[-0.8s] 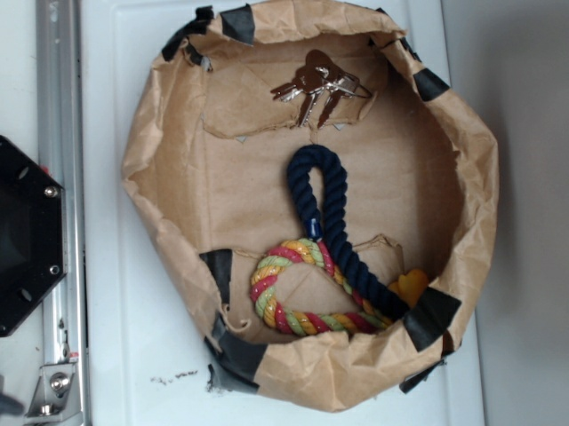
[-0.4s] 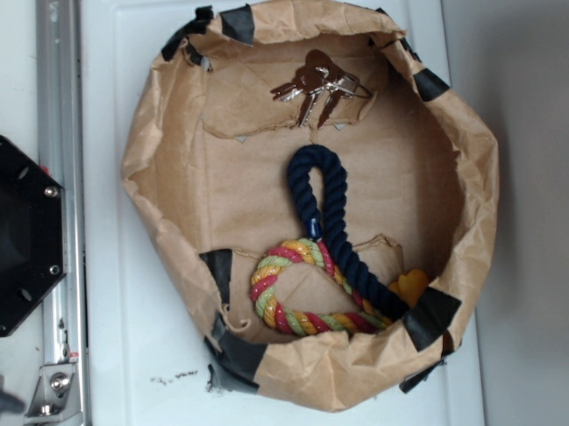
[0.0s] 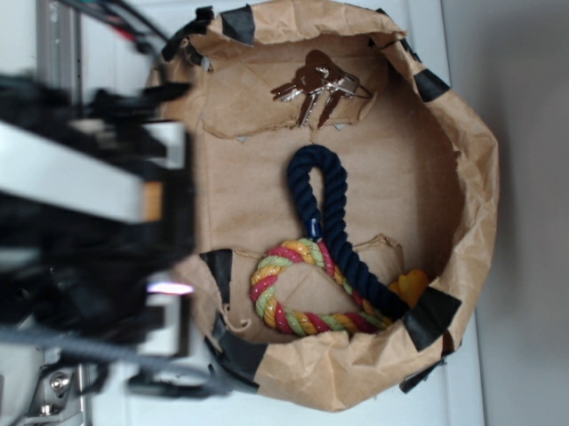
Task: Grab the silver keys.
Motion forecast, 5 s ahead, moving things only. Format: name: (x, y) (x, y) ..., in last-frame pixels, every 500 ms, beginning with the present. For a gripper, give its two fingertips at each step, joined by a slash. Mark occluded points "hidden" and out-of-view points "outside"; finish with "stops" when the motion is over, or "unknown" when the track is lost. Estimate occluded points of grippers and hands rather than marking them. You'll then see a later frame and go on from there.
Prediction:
robot's right gripper: (171, 196)/(164, 320) (260, 149)/(248, 257) (285, 146)/(273, 246) (324, 152)/(308, 238) (322, 149)/(305, 232) (327, 122)/(313, 203) (316, 90)/(300, 174) (301, 91)/(279, 182) (311, 63)/(292, 157) (318, 55)/(303, 148) (313, 69)/(294, 158)

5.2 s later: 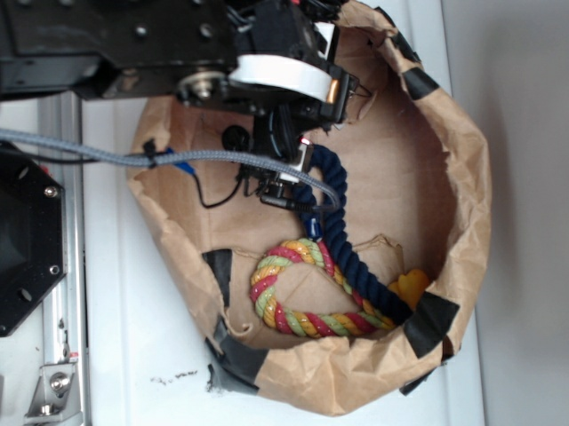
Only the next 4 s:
robot's right gripper: (318, 75)/(299, 161) (326, 66)/(311, 149) (330, 68)/(313, 151) (337, 73)/(315, 151) (340, 83)/(326, 137) (344, 94)/(338, 117) (347, 96)/(342, 117) (319, 117)/(314, 139) (258, 170)/(247, 195)

